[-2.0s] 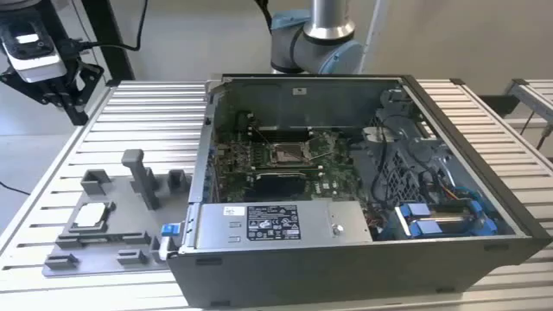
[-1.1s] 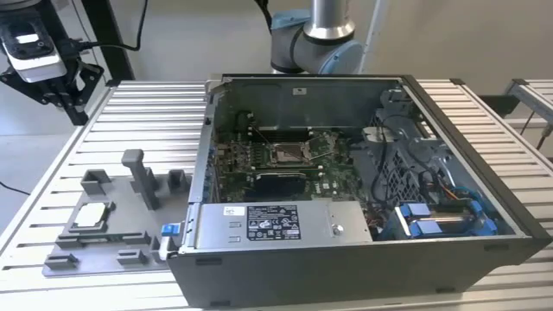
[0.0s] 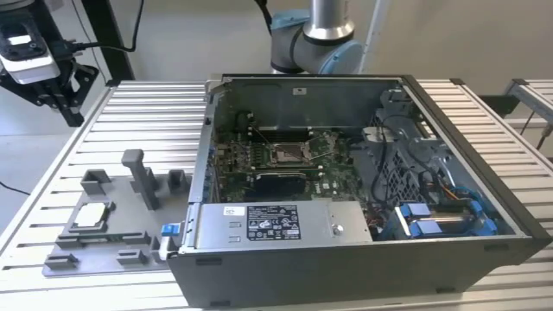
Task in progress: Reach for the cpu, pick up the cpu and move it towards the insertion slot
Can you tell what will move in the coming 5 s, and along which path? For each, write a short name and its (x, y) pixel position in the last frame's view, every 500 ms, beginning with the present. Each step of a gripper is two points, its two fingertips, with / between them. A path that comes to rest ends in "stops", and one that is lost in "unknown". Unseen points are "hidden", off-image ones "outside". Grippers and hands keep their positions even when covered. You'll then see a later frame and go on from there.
black two-finger gripper: (73, 124)/(79, 124) (65, 130)/(72, 129) (61, 135)/(68, 135) (60, 137)/(67, 136) (57, 137)/(67, 136) (50, 137)/(72, 135) (42, 136)/(78, 134) (38, 136)/(81, 134) stops

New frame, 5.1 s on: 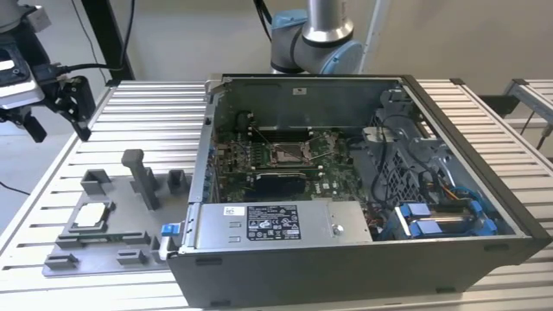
black two-finger gripper: (41, 140)/(84, 138) (43, 144)/(85, 141) (45, 147)/(87, 145) (46, 151)/(87, 148) (48, 154)/(88, 151) (50, 158)/(89, 155) (51, 160)/(91, 158) (53, 164)/(92, 161) (55, 167)/(94, 164) (56, 170)/(95, 168) (57, 173)/(96, 170)

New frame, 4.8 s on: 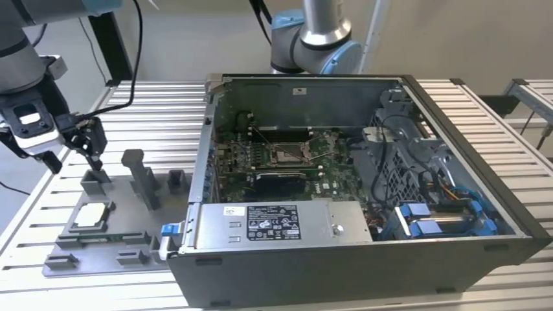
black two-finger gripper: (57, 172)/(96, 169) (58, 176)/(97, 172) (59, 182)/(98, 178) (60, 187)/(99, 183) (61, 191)/(99, 188) (61, 197)/(99, 194) (62, 201)/(100, 197) (64, 204)/(102, 201) (66, 208)/(104, 206) (67, 211)/(105, 208) (69, 213)/(105, 210)

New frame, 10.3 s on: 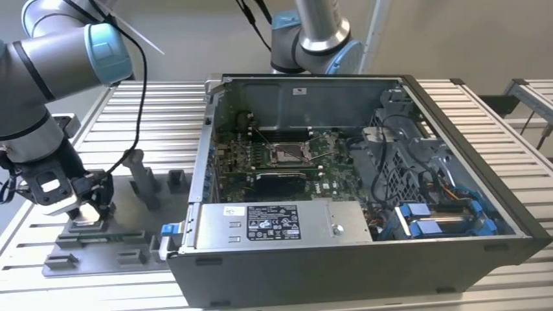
silver square CPU: (89, 213) (85, 209) (79, 203) (75, 197) (69, 190) (62, 183) (56, 174) (48, 165) (40, 156) (33, 146) (25, 137)
black two-finger gripper: (75, 216)/(103, 213) (71, 211)/(99, 209) (66, 206)/(94, 203) (61, 200)/(90, 197) (56, 194)/(86, 191) (50, 186)/(80, 184) (42, 177)/(74, 175) (34, 167)/(67, 165) (26, 158)/(60, 156) (19, 148)/(54, 146) (11, 139)/(47, 137)

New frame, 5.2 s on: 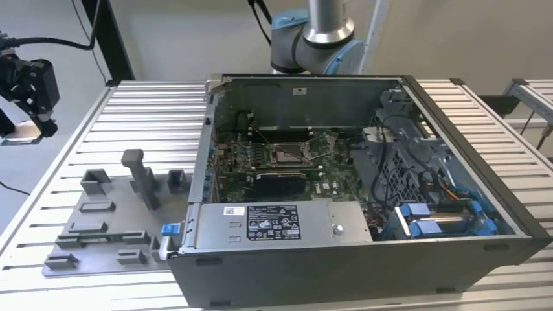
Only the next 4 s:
silver square CPU: (22, 133) (20, 129) (19, 128) (20, 128) (33, 127) (47, 127) (60, 126) (76, 126) (93, 125)
black two-finger gripper: (8, 135)/(45, 133) (5, 130)/(42, 129) (4, 129)/(42, 128) (5, 129)/(42, 128) (19, 129)/(55, 127) (32, 129)/(69, 127) (46, 129)/(81, 126) (61, 129)/(95, 126) (77, 128)/(112, 126)

